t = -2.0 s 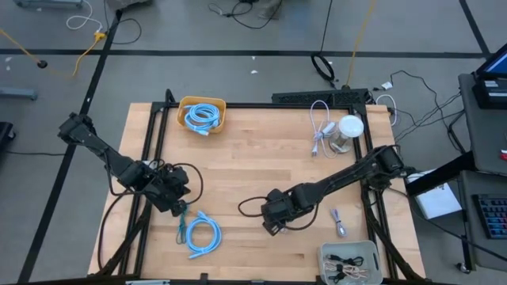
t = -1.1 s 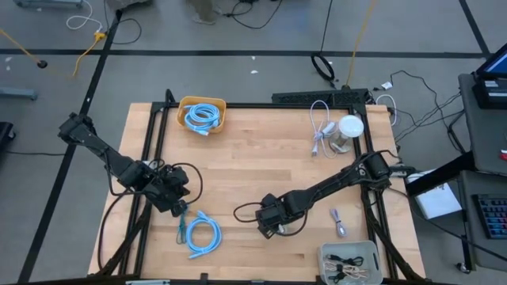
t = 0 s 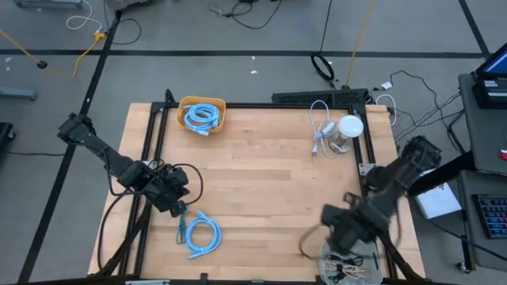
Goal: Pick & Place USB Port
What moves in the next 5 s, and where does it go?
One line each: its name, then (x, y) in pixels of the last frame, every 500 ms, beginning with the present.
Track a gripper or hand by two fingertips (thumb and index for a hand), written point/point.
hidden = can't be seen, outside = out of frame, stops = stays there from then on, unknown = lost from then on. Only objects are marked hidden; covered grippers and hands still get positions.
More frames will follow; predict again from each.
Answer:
robot's right gripper: (336, 224)/(336, 223) (351, 249)/(351, 248) (347, 250)/(347, 248) (349, 258)/(349, 247) (340, 225)/(350, 219) (333, 222)/(344, 218) (328, 217)/(340, 215) (319, 220)/(329, 218) (320, 220)/(329, 219) (322, 221)/(323, 221) (342, 228)/(342, 227)

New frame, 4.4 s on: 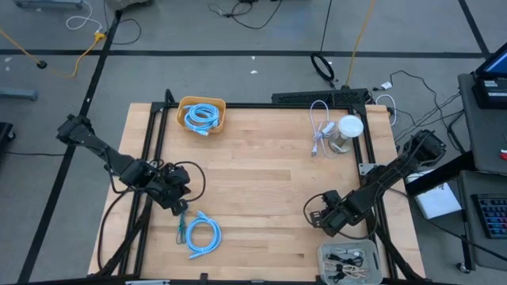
robot's left gripper: (190, 191)/(191, 192) (190, 191)/(190, 191) (189, 191)/(189, 191) (189, 191)/(189, 192) (187, 196)/(188, 197) (176, 220)/(181, 223) (171, 218)/(181, 224) (176, 219)/(183, 224) (176, 219)/(182, 224) (181, 222)/(186, 226) (178, 227)/(183, 231)
robot's right gripper: (324, 220)/(325, 219) (342, 221)/(342, 220) (352, 251)/(352, 250) (345, 259)/(346, 254) (321, 237)/(328, 226) (254, 195)/(262, 186) (250, 205)/(257, 195) (250, 209)/(257, 201) (243, 216)/(250, 209) stops

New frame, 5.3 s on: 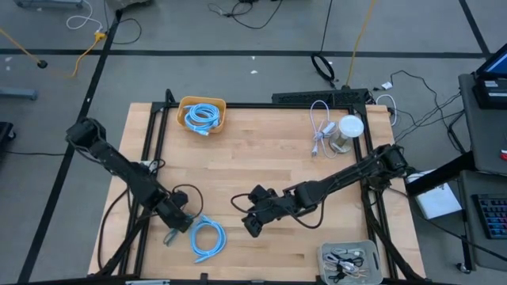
coiled light blue cable: (208, 238) (208, 238) (208, 238) (207, 240) (206, 243) (222, 227) (214, 183) (199, 134) (205, 113) (202, 114) (200, 116)
robot's left gripper: (176, 223)/(181, 227) (189, 220)/(196, 224) (189, 231)/(194, 236) (187, 236)/(193, 241) (193, 236)/(194, 237) (214, 231)/(215, 231) (200, 177)/(201, 177) (183, 141)/(185, 140) (192, 116)/(193, 115) (187, 116)/(188, 115) (182, 119)/(184, 118)
robot's right gripper: (242, 219)/(248, 211) (242, 219)/(248, 211) (241, 219)/(247, 211) (239, 219)/(245, 211) (239, 219)/(244, 211) (239, 222)/(245, 214) (241, 225)/(246, 216) (257, 209)/(260, 198) (266, 192)/(270, 180) (269, 191)/(273, 180) (268, 187)/(272, 176)

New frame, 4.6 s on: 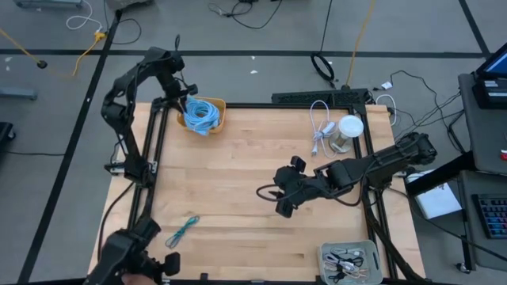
hand on the left: (153, 282)/(128, 275) (159, 282)/(132, 268) (164, 280)/(137, 265) (168, 278)/(141, 263) (171, 278)/(140, 262) outside outside outside outside outside outside
robot's left gripper: (185, 115)/(186, 115) (183, 119)/(184, 119) (187, 107)/(188, 107) (190, 113)/(192, 113) (186, 114)/(192, 113) (180, 105)/(188, 103) (170, 143)/(173, 145) (179, 180)/(182, 184) (182, 227)/(186, 234) (185, 229)/(189, 236) (180, 228)/(184, 235)
robot's right gripper: (269, 191)/(273, 180) (268, 187)/(272, 175) (265, 185)/(270, 173) (265, 184)/(269, 173) (265, 185)/(269, 173) (264, 185)/(269, 173) (265, 184)/(269, 172) (265, 180)/(269, 168) (266, 181)/(270, 169) (264, 183)/(268, 170) (264, 191)/(266, 178)

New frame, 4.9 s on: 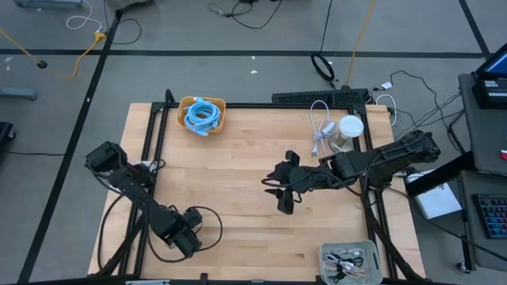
teal USB cable bundle: hidden hidden (245, 215) (255, 189) (264, 172) (266, 173) (267, 173) (266, 174) hidden hidden hidden
robot's left gripper: (180, 228)/(185, 234) (178, 230)/(181, 234) (229, 240)/(229, 241) (262, 179)/(262, 180) (266, 170)/(267, 171) (269, 173)/(270, 174) (270, 171)/(271, 172) (270, 173)/(271, 174) (234, 192)/(239, 204) (230, 189)/(234, 198) (230, 191)/(233, 198)
robot's right gripper: (265, 190)/(267, 177) (263, 192)/(265, 179) (269, 194)/(271, 181) (272, 188)/(276, 177) (270, 172)/(273, 166) (267, 162)/(270, 155) (262, 167)/(262, 163) (262, 165)/(262, 165) (286, 163)/(286, 162) (359, 197)/(359, 196) (356, 243)/(355, 242)

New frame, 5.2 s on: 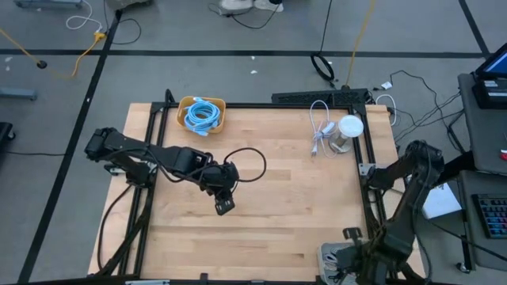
robot's left gripper: (229, 192)/(232, 199) (227, 196)/(230, 203) (225, 201)/(227, 209) (226, 200)/(228, 208) (242, 194)/(245, 201) (241, 195)/(244, 202) (242, 193)/(245, 199) (243, 191)/(246, 197) (209, 166)/(208, 172) (184, 148)/(184, 149) (200, 157)/(200, 157)
robot's right gripper: (350, 263)/(350, 262) (344, 265)/(344, 264) (341, 255)/(341, 253) (342, 256)/(340, 243) (330, 145)/(332, 142) (340, 166)/(340, 166) (336, 175)/(336, 175) (322, 189)/(322, 189) (320, 189)/(320, 189) (319, 184)/(319, 184) (319, 179)/(319, 179)

